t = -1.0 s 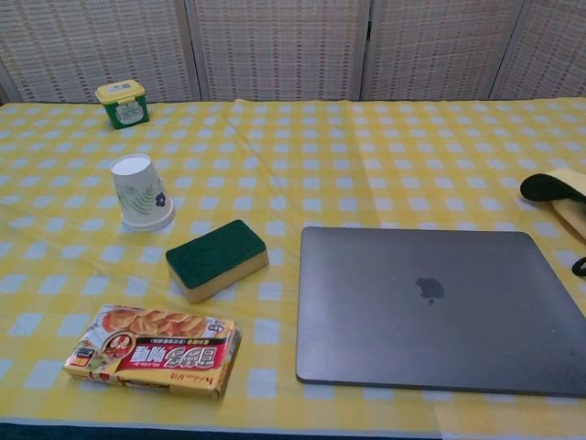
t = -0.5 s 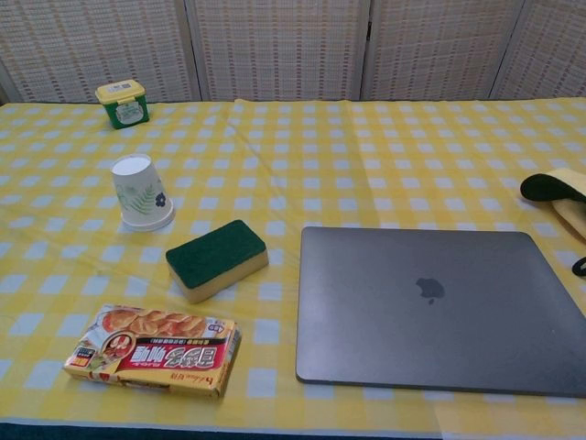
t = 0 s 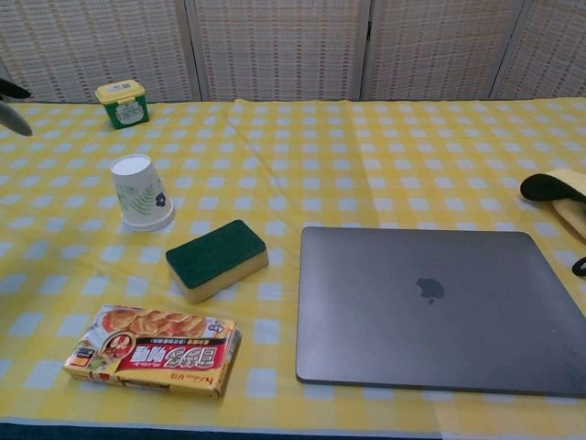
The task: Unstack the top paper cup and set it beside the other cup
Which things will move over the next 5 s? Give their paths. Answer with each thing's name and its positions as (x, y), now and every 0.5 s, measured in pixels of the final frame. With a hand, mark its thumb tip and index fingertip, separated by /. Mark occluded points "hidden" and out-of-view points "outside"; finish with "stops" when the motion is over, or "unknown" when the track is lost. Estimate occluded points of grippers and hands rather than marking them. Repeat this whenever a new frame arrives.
white paper cup with fern print: (141, 190) (141, 190) (141, 190) (141, 190) (141, 190) (138, 193) (136, 194) (142, 185) (150, 140) (98, 101) (50, 125)
white paper cup with floral print: (143, 195) (143, 195) (143, 195) (143, 195) (143, 195) (140, 197) (139, 198) (147, 203) (156, 202) stops
robot hand: (0, 179)/(29, 134) (56, 170)/(103, 123) (105, 177)/(155, 135) (114, 181)/(161, 143) (106, 186)/(150, 152) (109, 186)/(144, 158) (112, 185)/(144, 159) (116, 176)/(150, 150) (123, 131)/(157, 102) (66, 88)/(102, 58) (17, 114)/(51, 84)

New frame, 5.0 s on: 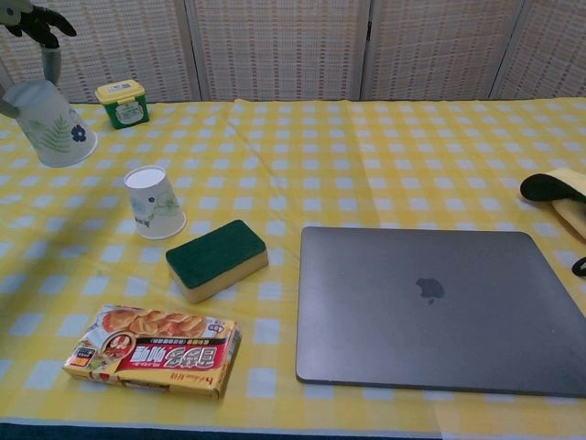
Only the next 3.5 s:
white paper cup with fern print: (50, 125) (54, 172) (71, 190) (73, 196) (76, 201) stops
robot hand: (17, 114)/(51, 84) (22, 164)/(55, 136) (43, 181)/(72, 154) (45, 189)/(74, 161) (44, 180)/(90, 133) (16, 156)/(81, 81) outside outside

